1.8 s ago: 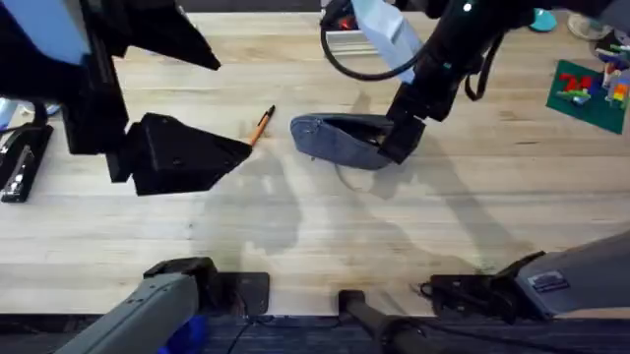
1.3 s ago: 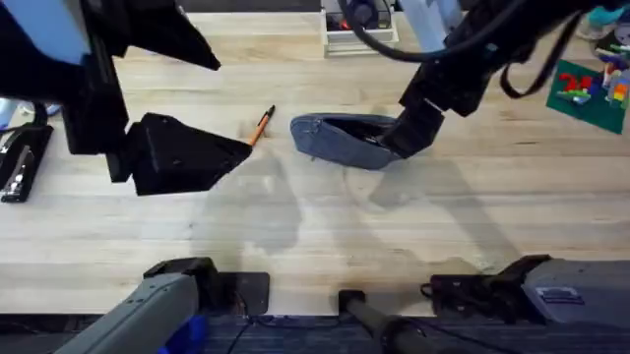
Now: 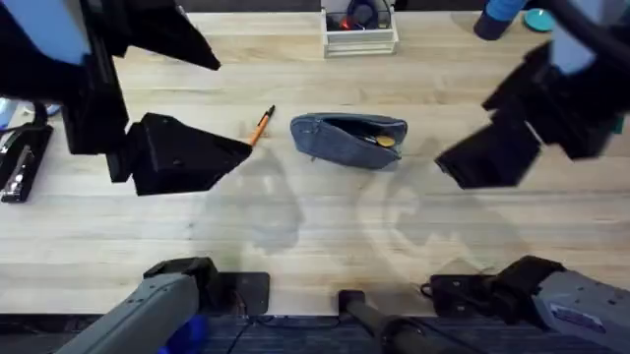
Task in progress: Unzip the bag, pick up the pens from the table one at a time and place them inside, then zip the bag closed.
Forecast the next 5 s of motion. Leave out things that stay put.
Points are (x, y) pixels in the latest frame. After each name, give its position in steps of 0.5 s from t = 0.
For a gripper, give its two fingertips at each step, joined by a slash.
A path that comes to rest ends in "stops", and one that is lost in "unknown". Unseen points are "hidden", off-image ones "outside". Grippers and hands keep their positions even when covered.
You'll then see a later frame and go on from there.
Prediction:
robot's left gripper: (219, 67)/(249, 140) (219, 69)/(250, 139) (223, 71)/(255, 131) (227, 68)/(262, 117) (185, 70)/(240, 85) (200, 88)/(251, 102) (219, 99)/(263, 112) (242, 110)/(279, 124) (246, 121)/(280, 134) (245, 125)/(279, 138) (252, 130)/(268, 136)
robot's right gripper: (439, 153)/(483, 105) (471, 168)/(527, 120) (477, 177)/(534, 126) (470, 187)/(514, 122) stops

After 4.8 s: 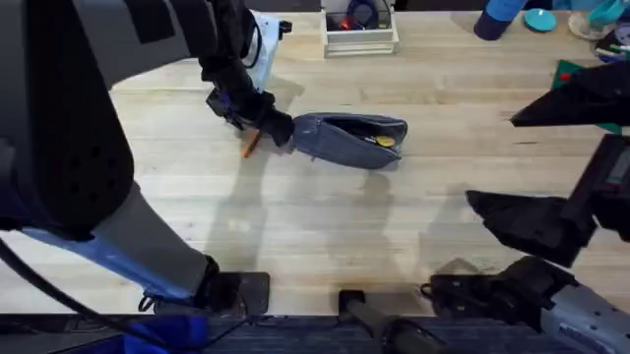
orange pen with black tip: (259, 132) (263, 134) (262, 137) (259, 101) (290, 69) (353, 81) (380, 113) (391, 120) (381, 126) (370, 132) (364, 138)
robot's left gripper: (245, 127)/(279, 140) (262, 133)/(262, 133) (260, 136)/(260, 136) (258, 101)/(258, 101) (282, 62)/(282, 62) (345, 82)/(345, 82) (374, 112)/(374, 113) (385, 119)/(385, 119) (384, 125)/(384, 125) (359, 129)/(359, 129) (355, 109)/(354, 148)

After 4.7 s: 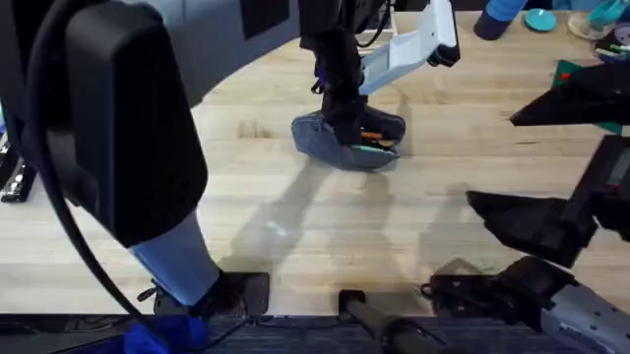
robot's left gripper: (357, 118)/(356, 139) (354, 111)/(352, 150) (353, 103)/(351, 145) (317, 62)/(337, 108) (259, 57)/(299, 93) (229, 67)/(272, 91) (199, 90)/(249, 108) (191, 110)/(244, 124) (190, 107)/(243, 122) (209, 103)/(253, 129) (235, 100)/(261, 137)

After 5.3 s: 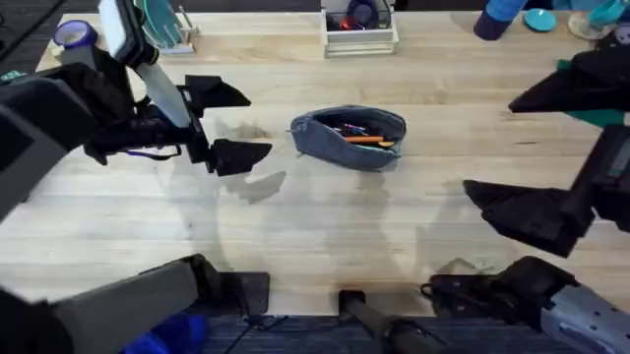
robot's right gripper: (467, 179)/(510, 108) (447, 149)/(499, 92) (387, 155)/(421, 111) (341, 132)/(374, 93) (307, 123)/(347, 103) (297, 112)/(343, 134) (278, 106)/(321, 142) (275, 115)/(315, 151) (284, 105)/(321, 141) (284, 103)/(320, 140) (279, 108)/(314, 143)

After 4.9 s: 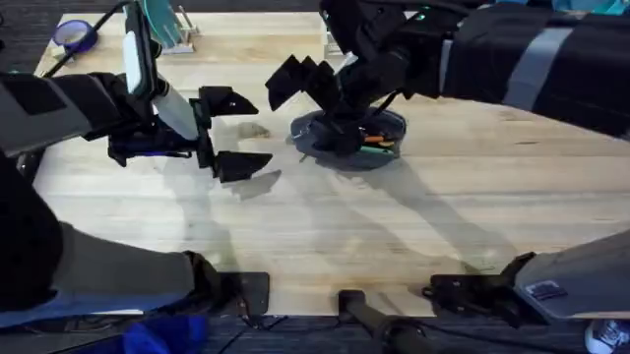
robot's left gripper: (258, 112)/(270, 151) (258, 112)/(270, 151) (258, 112)/(270, 151) (258, 112)/(270, 151) (258, 112)/(270, 151) (258, 112)/(270, 151) (258, 112)/(270, 151) (259, 111)/(271, 151) (281, 105)/(288, 149) (292, 108)/(299, 148) (299, 108)/(304, 150)
robot's right gripper: (278, 108)/(314, 144) (282, 108)/(313, 140) (274, 106)/(309, 137) (284, 107)/(308, 129) (296, 119)/(296, 119) (296, 119)/(296, 119) (295, 116)/(295, 116) stops

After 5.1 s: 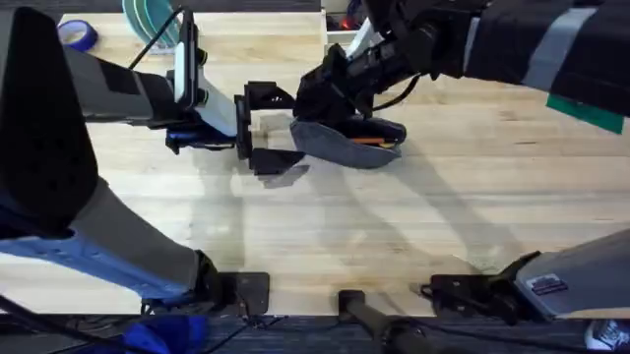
robot's left gripper: (299, 108)/(304, 150) (301, 128)/(301, 128) stops
robot's right gripper: (298, 113)/(298, 113) (297, 114)/(297, 114) (300, 119)/(300, 119) (317, 121)/(317, 121) (328, 121)/(328, 121) (339, 119)/(339, 119) (349, 120)/(350, 121) (368, 121)/(368, 121) (392, 122)/(392, 122) (413, 125)/(413, 125) (430, 128)/(431, 128)

